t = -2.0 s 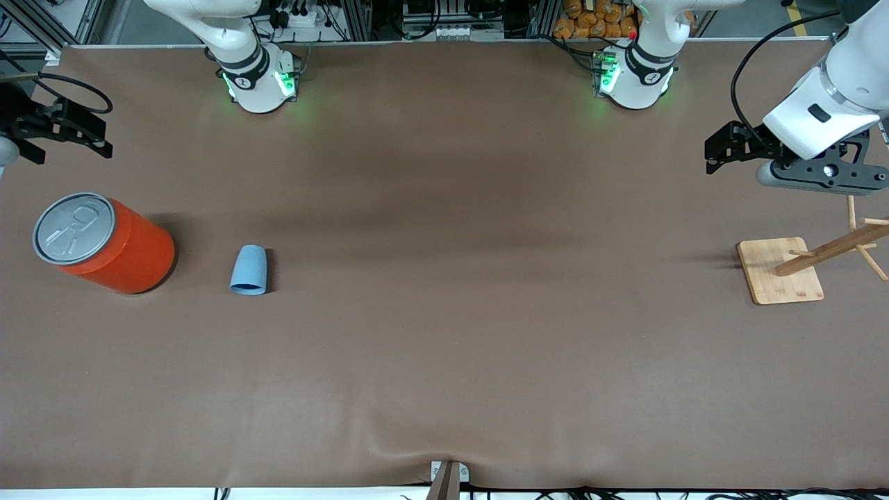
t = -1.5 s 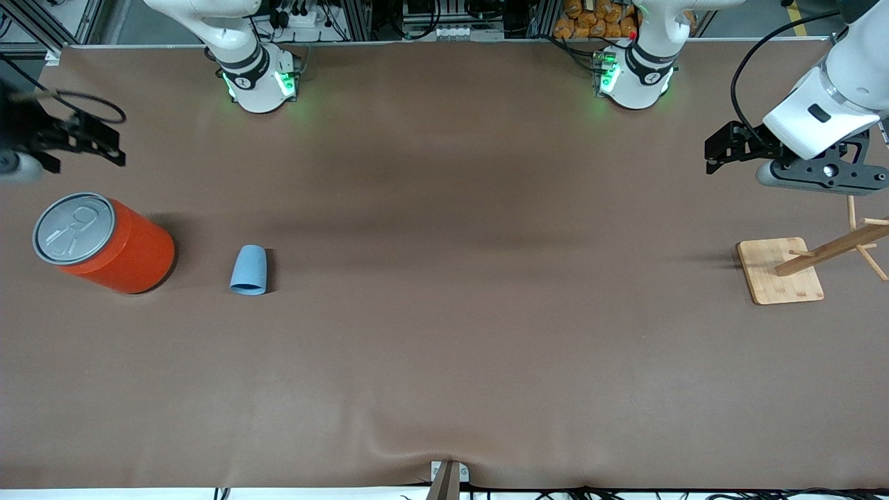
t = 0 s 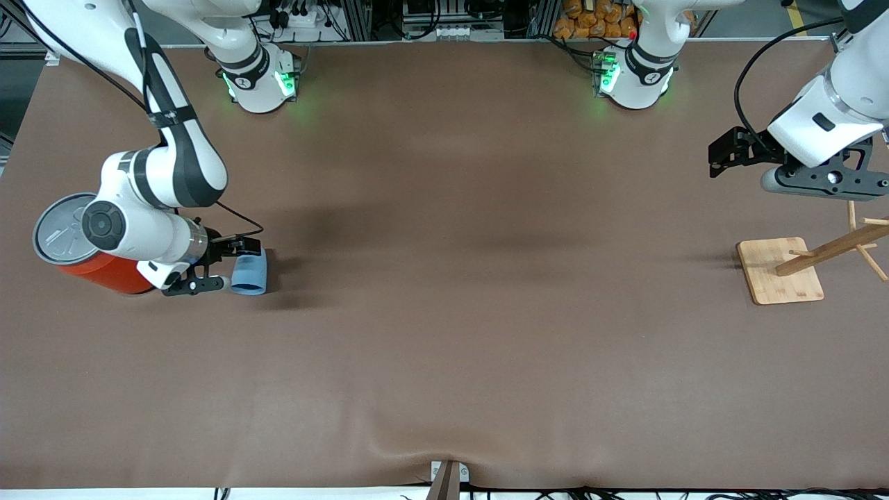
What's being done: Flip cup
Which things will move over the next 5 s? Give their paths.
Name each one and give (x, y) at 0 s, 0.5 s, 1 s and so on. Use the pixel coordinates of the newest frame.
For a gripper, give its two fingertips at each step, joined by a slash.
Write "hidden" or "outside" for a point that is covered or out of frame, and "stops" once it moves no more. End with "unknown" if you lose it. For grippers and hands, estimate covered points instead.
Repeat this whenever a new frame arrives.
blue cup: (249, 271) (250, 272) (251, 273) (254, 279) (305, 292) (414, 285) (467, 266) (477, 253) stops
robot's left gripper: (713, 173)/(772, 180) (716, 174)/(774, 180) (716, 174)/(774, 180) (716, 175)/(774, 180) (716, 175)/(774, 181) (717, 177)/(775, 182) (717, 185)/(769, 189) (672, 206)/(710, 209) (606, 227)/(636, 228) (568, 246)/(594, 244) (538, 262)/(562, 256)
robot's right gripper: (219, 256)/(256, 251) (225, 257)/(260, 252) (231, 263)/(265, 258) (238, 270)/(266, 266) (261, 289)/(291, 279) (396, 290)/(420, 266) (459, 281)/(465, 253) (474, 265)/(476, 239) (475, 263)/(476, 237) (474, 265)/(476, 234) (471, 262)/(474, 230)

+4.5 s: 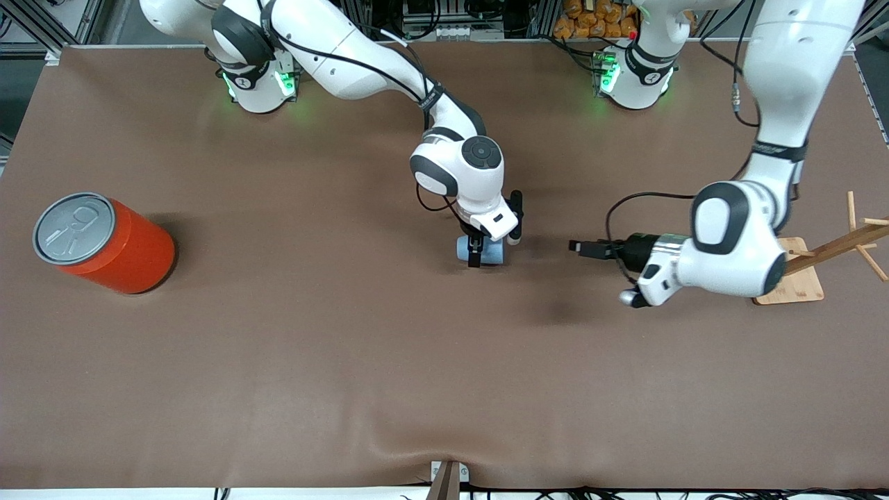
blue cup: (481, 249) (481, 249) (481, 249) (481, 249) (480, 245) (504, 252) (562, 279) hidden hidden (618, 294) (618, 294)
robot's left gripper: (569, 246)/(595, 244) (538, 262)/(562, 256) (508, 267)/(533, 257) (476, 260)/(502, 247) (470, 257)/(484, 248) (483, 263)/(486, 262) (548, 294)/(550, 292) (618, 315)/(620, 313) (613, 316)/(617, 312) (623, 319)/(652, 297) (677, 274)/(723, 255)
robot's right gripper: (474, 265)/(476, 234) (471, 262)/(474, 230) (439, 258)/(450, 222) (299, 322)/(334, 285) (159, 324)/(207, 293) (107, 247)/(161, 246) (84, 190)/(131, 201) (73, 181)/(124, 190) (76, 159)/(129, 168) (49, 154)/(103, 164) (48, 153)/(103, 164)

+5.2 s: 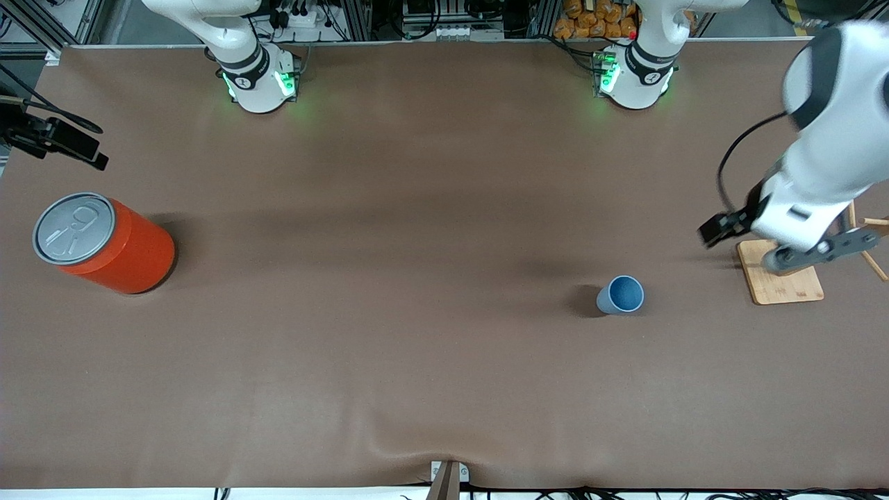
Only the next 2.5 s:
robot's left gripper: (707, 245)/(759, 232) (746, 196)/(804, 196) (751, 168)/(812, 173) (747, 161)/(807, 167) (750, 161)/(810, 167) (755, 164)/(816, 169)

